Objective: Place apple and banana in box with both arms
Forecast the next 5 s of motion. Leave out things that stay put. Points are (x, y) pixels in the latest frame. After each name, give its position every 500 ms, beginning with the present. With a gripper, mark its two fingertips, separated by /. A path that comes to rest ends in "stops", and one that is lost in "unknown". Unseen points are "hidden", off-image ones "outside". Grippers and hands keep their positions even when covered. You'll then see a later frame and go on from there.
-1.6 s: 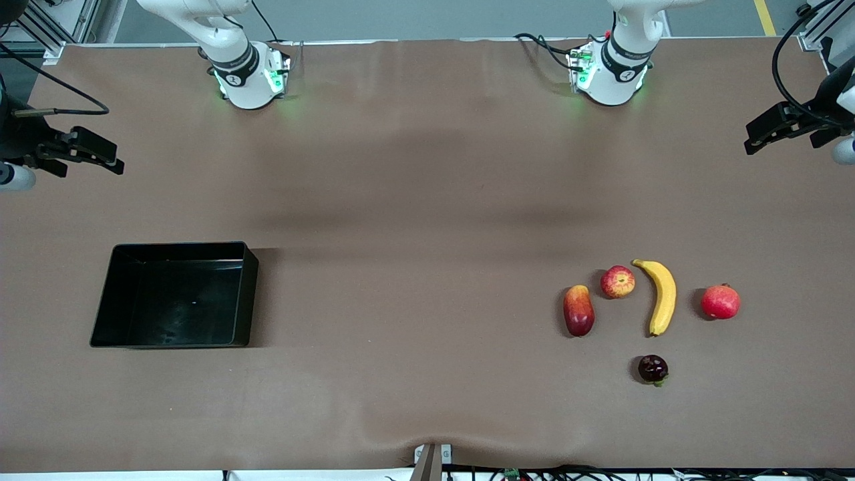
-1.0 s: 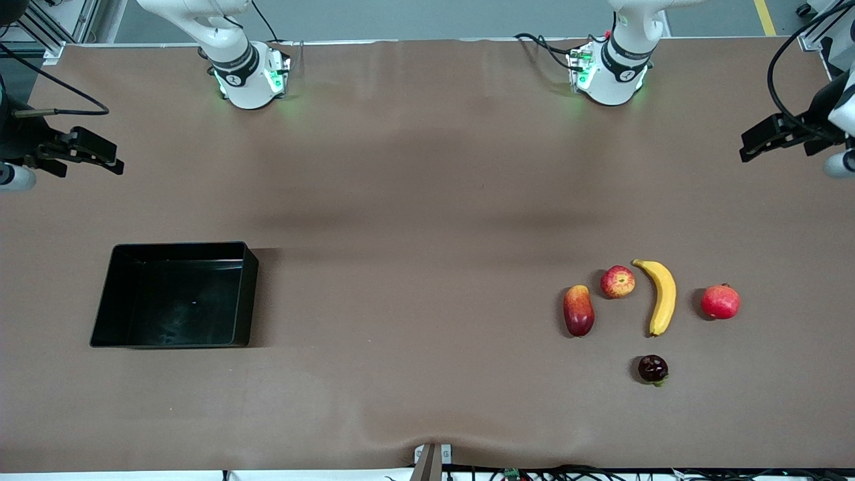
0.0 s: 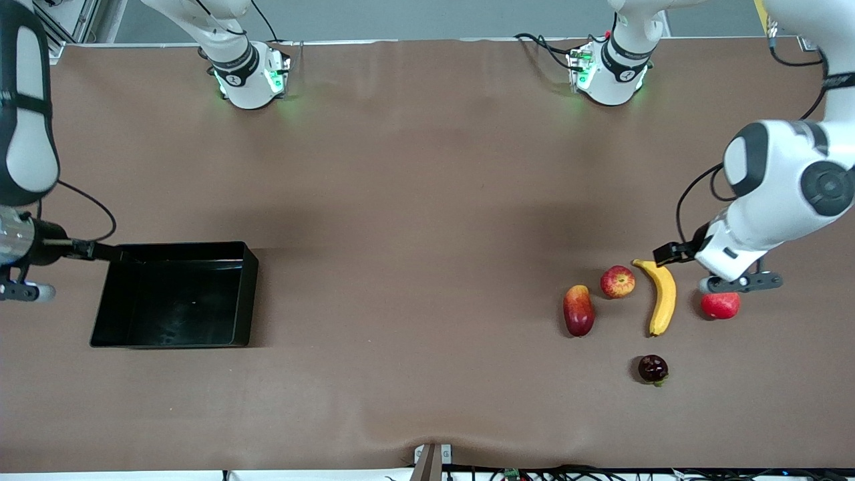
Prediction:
black box: (175, 295) (175, 295) (175, 295) (175, 295) (176, 295) (178, 295) (197, 290) (280, 273) (374, 252) (436, 242) (477, 241)
red-yellow apple: (617, 282) (617, 282) (617, 282) (617, 282) (620, 283) (638, 277) (655, 252) (608, 232) (552, 231) (526, 233) (513, 231)
robot's left gripper: (660, 264)/(701, 260) (630, 278)/(667, 275) (606, 285)/(641, 283) (602, 284)/(636, 282) (606, 284)/(632, 283) (625, 281)/(654, 279) (650, 251)/(683, 249) (590, 234)/(622, 227) (528, 236)/(558, 225) (518, 239)/(547, 227) (498, 242)/(526, 230)
robot's right gripper: (83, 253)/(124, 257) (83, 279)/(122, 281) (83, 287)/(120, 288) (106, 288)/(141, 289) (113, 286)/(130, 286) (121, 287)/(122, 287) (125, 289)/(126, 289) (202, 283)/(203, 282) (307, 256)/(309, 256) (356, 248)/(358, 248) (404, 240)/(405, 239)

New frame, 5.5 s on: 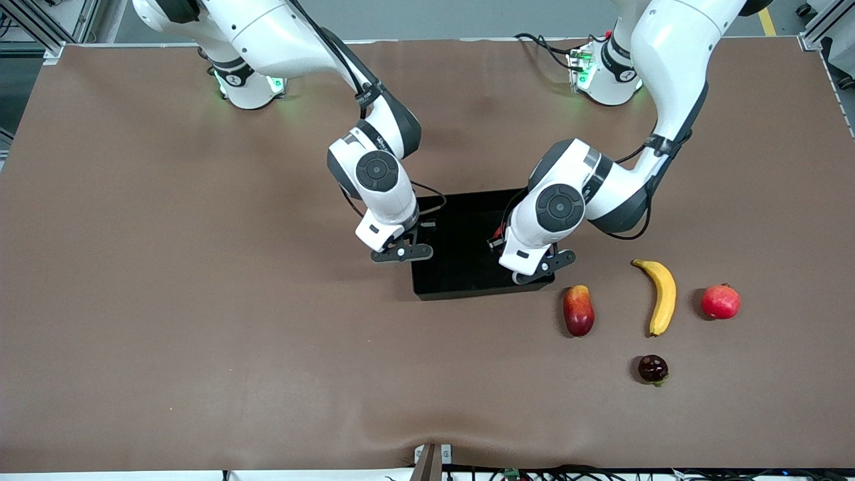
yellow banana: (661, 294) (661, 294) (661, 294) (661, 294) (661, 294) (663, 295) (665, 296) (668, 297) (608, 276) (510, 253) (470, 249)
robot's left gripper: (496, 246)/(522, 234) (502, 244)/(527, 233) (497, 252)/(521, 241) (510, 257)/(544, 240) (626, 268)/(666, 253) (664, 282)/(700, 277) (660, 289)/(690, 287) (665, 290)/(680, 289) (618, 268)/(636, 266) (493, 240)/(508, 233) (457, 238)/(471, 231)
robot's right gripper: (401, 245)/(422, 242) (392, 246)/(428, 242) (378, 255)/(416, 254) (306, 264)/(347, 264) (214, 271)/(257, 267) (162, 241)/(206, 232) (108, 186)/(156, 175) (91, 161)/(142, 151) (75, 161)/(128, 151) (71, 161)/(124, 152) (63, 156)/(117, 149)

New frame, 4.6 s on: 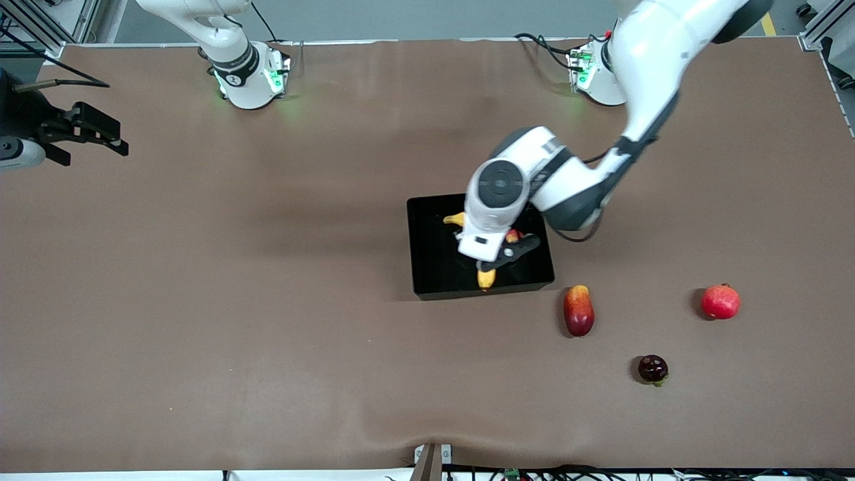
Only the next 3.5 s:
yellow banana: (478, 246) (466, 250) (455, 254) stops
robot's left gripper: (475, 237)/(490, 229) (452, 240)/(465, 233) (449, 245)/(462, 238) (456, 276)/(488, 257) (579, 287)/(621, 267) (643, 249)/(693, 235) (701, 190)/(756, 184) (695, 168)/(750, 165)

